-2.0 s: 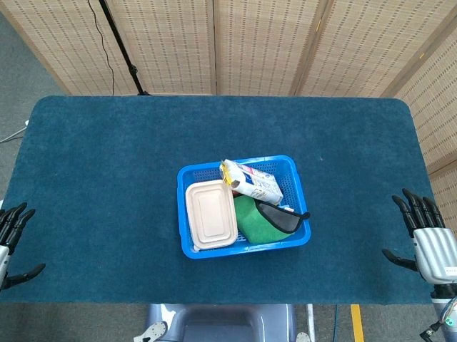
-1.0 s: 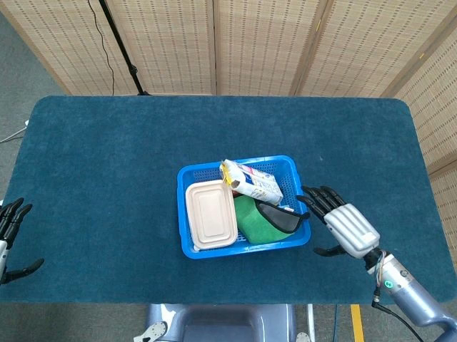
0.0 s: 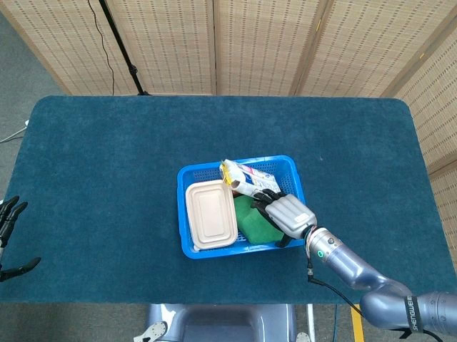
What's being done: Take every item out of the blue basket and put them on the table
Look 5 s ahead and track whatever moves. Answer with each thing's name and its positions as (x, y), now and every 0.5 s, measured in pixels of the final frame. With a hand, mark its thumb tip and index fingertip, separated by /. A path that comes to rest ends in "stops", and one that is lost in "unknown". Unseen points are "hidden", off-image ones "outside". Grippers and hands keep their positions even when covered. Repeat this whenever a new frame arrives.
green cloth: (266, 219) (265, 219) (262, 217) (268, 196) (307, 127) (331, 118) (312, 143) stops
small light blue box: hidden hidden (282, 224) (278, 223) (274, 220) stops
right hand: (277, 244)/(252, 205) (278, 239)/(258, 204) (272, 227)/(258, 211) (279, 184)/(269, 170) (326, 126)/(316, 103) (344, 119)/(336, 88) (311, 164)/(308, 108) (288, 199)/(287, 144) (259, 207)/(258, 154) (247, 205)/(248, 154) (240, 206)/(242, 156)

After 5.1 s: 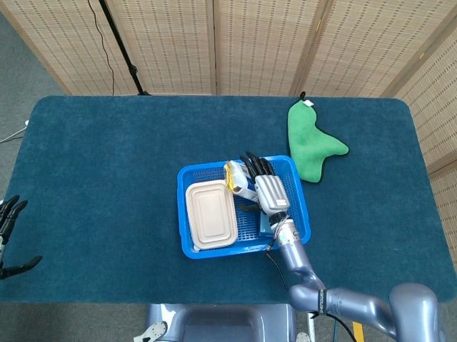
white snack packet: (253, 183) (252, 183) (254, 165) (308, 116) (335, 147) (319, 170) (318, 175) stops
small light blue box: (273, 219) (273, 219) (270, 222) (271, 221) (271, 221) (266, 222) stops
left hand: (42, 256)/(28, 201) (40, 255)/(24, 199) (39, 256)/(23, 200) (38, 257)/(22, 202) (39, 257)/(24, 202) (44, 257)/(30, 200) (84, 249)/(87, 189) (116, 236)/(129, 177) (159, 226)/(180, 171) (186, 223)/(205, 172) (205, 226)/(223, 177)
right hand: (239, 207)/(241, 157) (240, 197)/(242, 165) (243, 177)/(248, 148) (293, 130)/(300, 98) (318, 155)/(322, 131) (301, 181)/(288, 128) (320, 185)/(313, 135) (351, 192)/(348, 144) (373, 222)/(377, 172) (380, 230)/(387, 181) (384, 228)/(394, 178)

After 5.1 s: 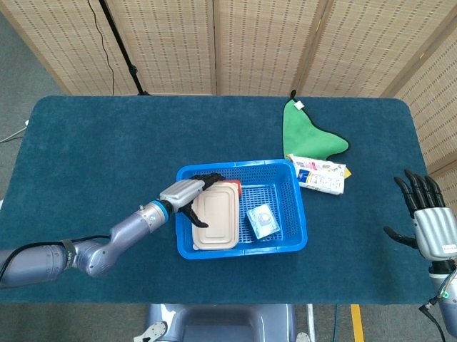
beige lunch box: (216, 216) (214, 217) (217, 211) (182, 184) (130, 170) (133, 169) (130, 169) stops
small light blue box: (263, 222) (263, 222) (263, 223) (263, 223) (263, 223) (263, 223) (263, 223) (263, 223) (263, 223) (265, 221) (259, 203)
left hand: (208, 226)/(225, 178) (215, 207)/(228, 177) (215, 186)/(225, 172) (175, 159)/(186, 143) (119, 147)/(127, 130) (148, 191)/(162, 138) (191, 225)/(224, 185) (226, 234)/(260, 197) (241, 237)/(274, 202) (251, 234)/(280, 204) (244, 214)/(269, 184)
right hand: (384, 228)/(395, 177) (385, 229)/(398, 177) (384, 229)/(398, 177) (382, 230)/(395, 179) (375, 232)/(386, 182) (379, 230)/(391, 180) (383, 227)/(398, 176) (387, 223)/(404, 173) (394, 220)/(416, 168) (398, 218)/(424, 166) (397, 221)/(421, 168)

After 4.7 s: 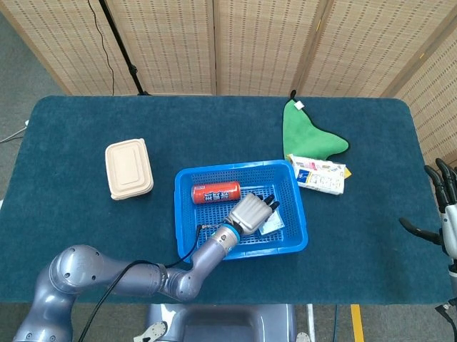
small light blue box: (267, 219) (240, 187) (183, 152) (196, 149) (201, 142) stops
red soda can: (216, 192) (216, 192) (216, 192) (216, 192) (216, 192) (216, 192) (216, 192) (216, 192) (216, 192) (216, 197) (223, 219)
left hand: (254, 229)/(279, 203) (224, 199)/(247, 165) (166, 171)/(182, 128) (178, 173)/(187, 123) (198, 201)/(216, 148) (206, 233)/(229, 188) (217, 232)/(237, 188) (222, 234)/(242, 190) (218, 224)/(236, 180) (215, 234)/(234, 192) (216, 237)/(239, 193)
right hand: (399, 219)/(425, 166) (394, 222)/(417, 170) (387, 225)/(406, 173) (387, 223)/(406, 171) (388, 224)/(409, 172) stops

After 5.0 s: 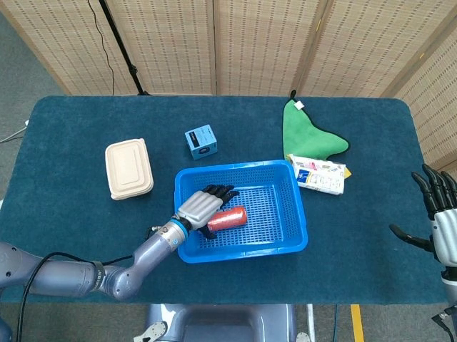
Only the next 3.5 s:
red soda can: (223, 219) (226, 233) (226, 233) (231, 218) (211, 202) (155, 198) (148, 216) (149, 224)
left hand: (216, 237)/(239, 193) (216, 243)/(237, 199) (218, 249)/(239, 207) (224, 234)/(241, 198) (205, 219)/(220, 185) (149, 217)/(162, 182) (142, 235)/(153, 193) (118, 230)/(121, 181)

